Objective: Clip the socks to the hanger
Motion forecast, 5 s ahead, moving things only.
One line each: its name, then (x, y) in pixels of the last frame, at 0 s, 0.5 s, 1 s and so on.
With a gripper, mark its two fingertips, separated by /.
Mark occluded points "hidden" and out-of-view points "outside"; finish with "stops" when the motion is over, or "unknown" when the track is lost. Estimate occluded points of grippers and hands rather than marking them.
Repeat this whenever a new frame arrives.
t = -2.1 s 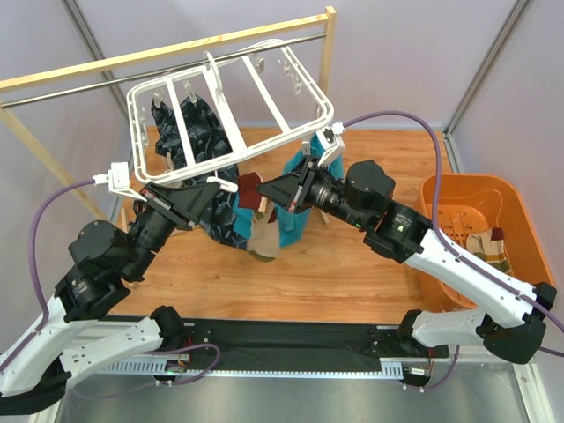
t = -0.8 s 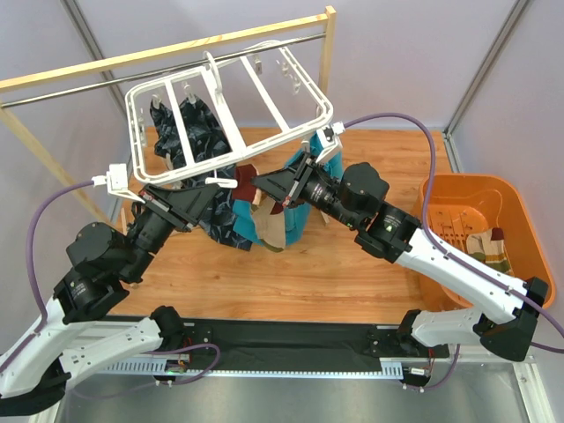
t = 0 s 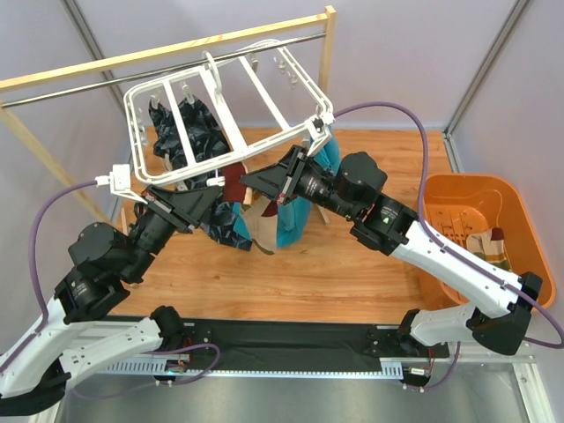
beige striped sock with maroon cuff: (250, 207) (241, 209) (240, 209) (242, 204) (242, 208) (238, 208) (235, 213) (272, 182) (296, 169) (298, 159) (297, 157)
dark patterned garment: (199, 169) (197, 167) (197, 166) (197, 170) (195, 169) (192, 167) (194, 169) (196, 178) (200, 192) (207, 201) (213, 206)
teal cloth: (293, 196) (293, 196) (293, 196) (295, 191) (296, 188) (298, 187) (297, 188) (292, 186) (288, 178) (281, 164) (276, 156)
robot's left gripper: (215, 187)/(218, 186) (211, 191)/(216, 189) (201, 197)/(212, 193) (173, 225)/(183, 223) (143, 233)/(156, 230) (133, 242)/(147, 238) (130, 247)/(142, 243) (133, 247)/(146, 243) (139, 207)/(162, 204) (135, 175)/(167, 173) (125, 173)/(162, 169)
robot's right gripper: (241, 178)/(241, 178) (240, 179)/(240, 179) (235, 182)/(238, 181) (245, 203)/(266, 191) (263, 223)/(284, 206) (205, 247)/(218, 229) (202, 206)/(223, 193) (258, 163)/(284, 158) (282, 143)/(310, 138) (292, 123)/(317, 121) (289, 123)/(315, 122)

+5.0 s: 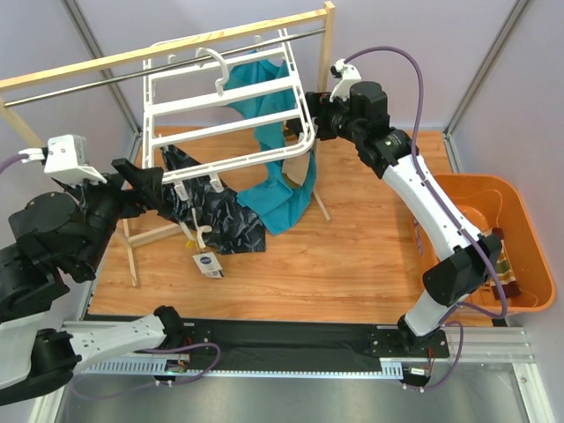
beige striped sock with maroon cuff: (297, 157) (295, 157) (294, 158) (296, 154) (300, 163) (303, 167) (306, 160) stops
robot's left gripper: (124, 174)/(161, 168) (144, 194)/(169, 175) (142, 182)/(156, 163) (148, 171)/(155, 162) (160, 164)/(162, 163) (163, 169)/(172, 162) (168, 165)/(178, 158) (161, 168)/(170, 161) (143, 174)/(151, 168) (139, 179)/(147, 172) (143, 180)/(151, 175)
robot's right gripper: (289, 123)/(315, 122) (288, 123)/(314, 122) (287, 125)/(313, 124) (289, 124)/(315, 124) (300, 144)/(328, 144) (310, 146)/(338, 145) (279, 226)/(296, 210) (212, 229)/(233, 198) (199, 209)/(218, 175) (192, 195)/(204, 174) (196, 185)/(198, 182)

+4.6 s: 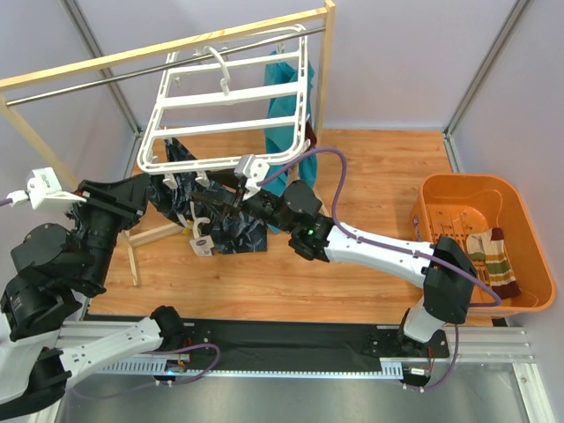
beige striped sock with maroon cuff: (304, 163) (306, 162) (306, 150) (302, 146) (294, 151) stops
dark patterned garment: (208, 203) (209, 203) (215, 208) (222, 212) (229, 215) (233, 221) (229, 223) (226, 225) (218, 230) stops
teal cloth: (283, 152) (283, 152) (280, 152) (273, 150) (265, 146) stops
robot's left gripper: (138, 180)/(146, 173) (146, 181)/(154, 176) (161, 187)/(172, 185) (222, 181)/(235, 184) (233, 182)/(245, 183) (232, 175)/(243, 173) (221, 167)/(232, 162) (225, 162)/(232, 157) (226, 160)/(230, 155) (230, 162)/(235, 156) (234, 158)/(237, 156)
robot's right gripper: (193, 192)/(203, 175) (196, 186)/(198, 182) (209, 186)/(211, 184) (240, 181)/(241, 180) (241, 182)/(241, 182) (240, 177)/(240, 178) (238, 177)/(238, 178) stops

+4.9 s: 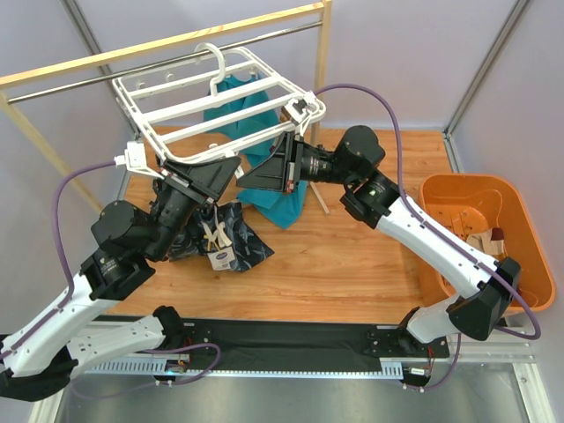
white clip hanger: (218, 103) (219, 102) (225, 101) (231, 101) stops
beige striped sock with maroon cuff: (493, 260) (493, 260) hidden hidden hidden hidden hidden hidden hidden (463, 222) (458, 221)
teal cloth: (261, 147) (262, 146) (266, 146) (272, 146) stops
robot's left gripper: (233, 159)/(237, 156) (233, 160)/(235, 157) (226, 163)/(229, 159) (219, 167)/(221, 163) (228, 168)/(231, 164) (226, 169)/(229, 165) (233, 169)/(236, 166) stops
robot's right gripper: (236, 181)/(236, 181) (238, 184)/(243, 183) (271, 183)/(291, 176) (405, 166)/(432, 176) (462, 218)/(476, 236) (471, 234)/(479, 253) (473, 227)/(481, 246) (478, 233)/(481, 240) (469, 226)/(469, 226) (471, 207)/(471, 207) (461, 207)/(461, 209)

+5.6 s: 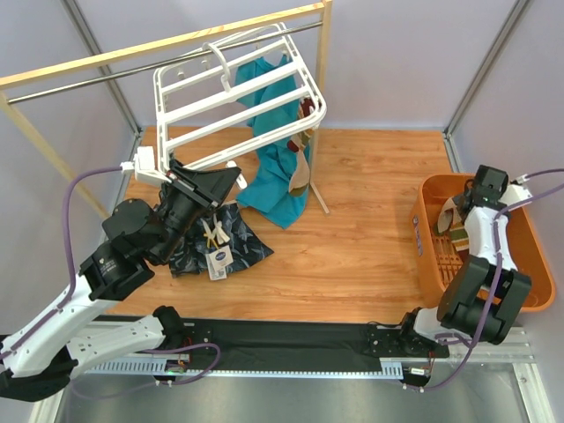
beige striped sock with maroon cuff: (456, 225) (456, 224) (455, 222) (445, 219) (441, 217) (440, 214) (440, 214) (441, 214) (438, 203) (397, 177) (293, 257)
robot's right gripper: (464, 208)/(472, 226) (458, 236)/(461, 249) (460, 240)/(460, 240) (463, 219)/(463, 219) (433, 211)/(455, 225) (444, 197)/(452, 225) (454, 206)/(449, 234) (449, 222)/(448, 224) (469, 195)/(469, 195) (380, 152)/(380, 152) (308, 236)/(308, 236)

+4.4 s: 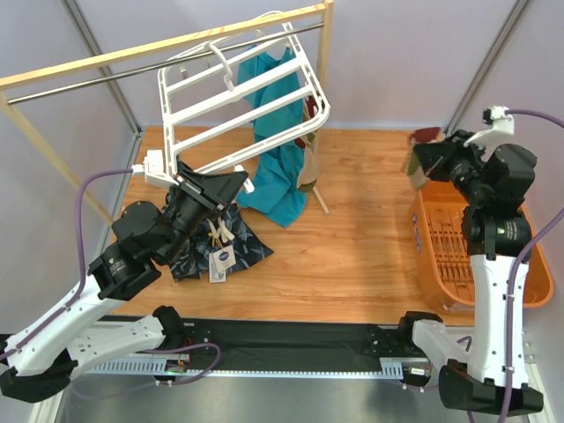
beige striped sock with maroon cuff: (420, 157) (299, 261) (276, 243) (261, 239) (257, 236) (258, 238) (249, 235) (248, 225) (250, 222) (251, 220) (247, 215)
robot's left gripper: (241, 175)/(244, 172) (237, 175)/(239, 172) (233, 176)/(235, 173) stops
robot's right gripper: (416, 147)/(416, 147) (316, 226)/(316, 226) (271, 237)/(271, 237) (263, 227)/(262, 226) (258, 231)/(258, 231) (258, 228)/(258, 228) (250, 225)/(250, 225) (249, 215)/(249, 215) (252, 209)/(252, 208) (252, 209)/(252, 209) (249, 205)/(249, 205)

